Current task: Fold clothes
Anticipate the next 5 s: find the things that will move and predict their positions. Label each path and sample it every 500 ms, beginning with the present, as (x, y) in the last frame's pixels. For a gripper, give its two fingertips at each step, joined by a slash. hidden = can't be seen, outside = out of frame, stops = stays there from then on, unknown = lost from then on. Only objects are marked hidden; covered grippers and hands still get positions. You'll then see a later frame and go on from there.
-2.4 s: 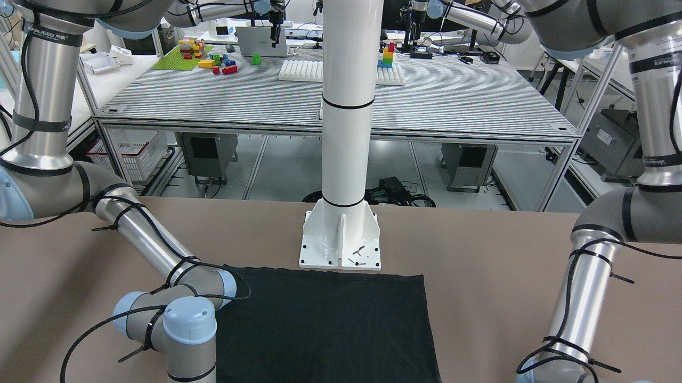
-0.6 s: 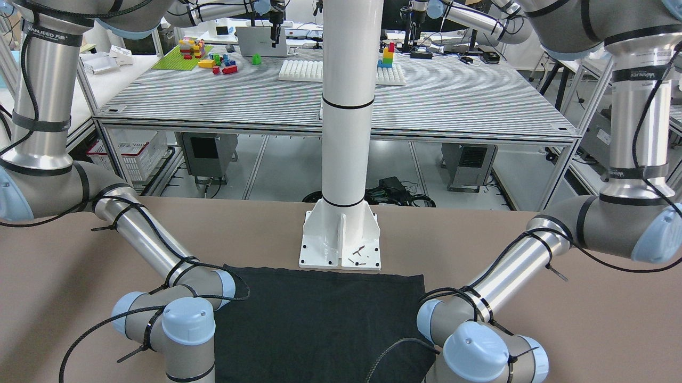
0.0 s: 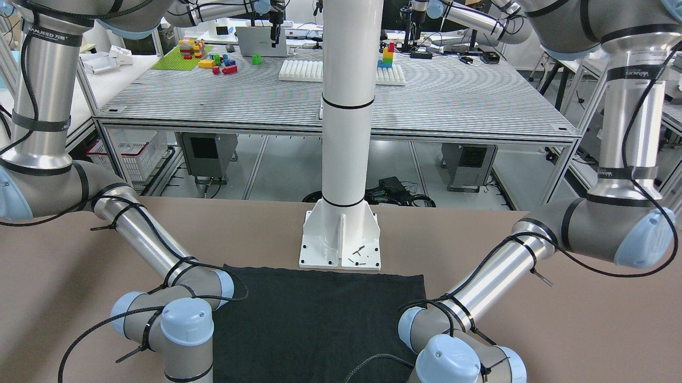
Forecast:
left gripper: outside outside (214, 357)/(253, 368) (215, 337)/(249, 346) (216, 303)/(243, 310) (217, 269)/(237, 275) (220, 262)/(233, 266) (224, 264)/(230, 266) (227, 264)/(230, 265) stops
right gripper: outside outside (383, 366)/(423, 379) (386, 354)/(424, 365) (390, 334)/(427, 343) (395, 313)/(429, 321) (397, 309)/(430, 316) (398, 310)/(431, 317) (403, 303)/(432, 309) (411, 291)/(434, 296) (419, 280)/(435, 283)

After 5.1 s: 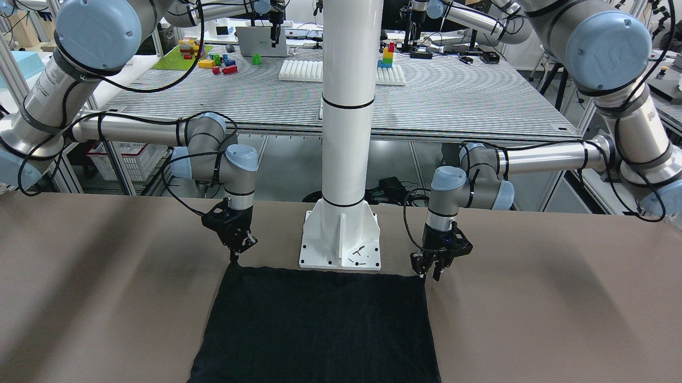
black cloth: (319, 328) (319, 328) (319, 328) (319, 327) (319, 325) (320, 324) (318, 332) (315, 344) (287, 355) (255, 367) (223, 378)
left gripper: (232, 262)/(235, 263) (232, 262)/(235, 263) (232, 262)/(235, 263) (233, 258)/(236, 259) (235, 251)/(238, 252) (236, 244)/(239, 245) (217, 272)/(221, 273) (191, 310)/(196, 311) outside outside outside
right gripper: (421, 277)/(436, 280) (420, 277)/(431, 279) (420, 277)/(426, 279) (420, 271)/(424, 273) (419, 261)/(423, 263) (419, 251)/(422, 252) (424, 277)/(428, 278) (432, 315)/(436, 316) outside outside outside

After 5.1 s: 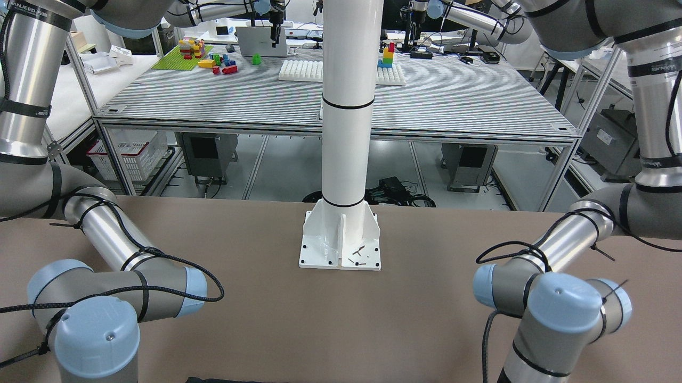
black cloth: (215, 381) (204, 381) hidden hidden hidden hidden hidden hidden hidden hidden (239, 371)
left gripper: outside outside outside outside outside outside outside (187, 382)/(204, 382) (194, 379)/(200, 379) (195, 358)/(200, 357) (195, 347)/(199, 346)

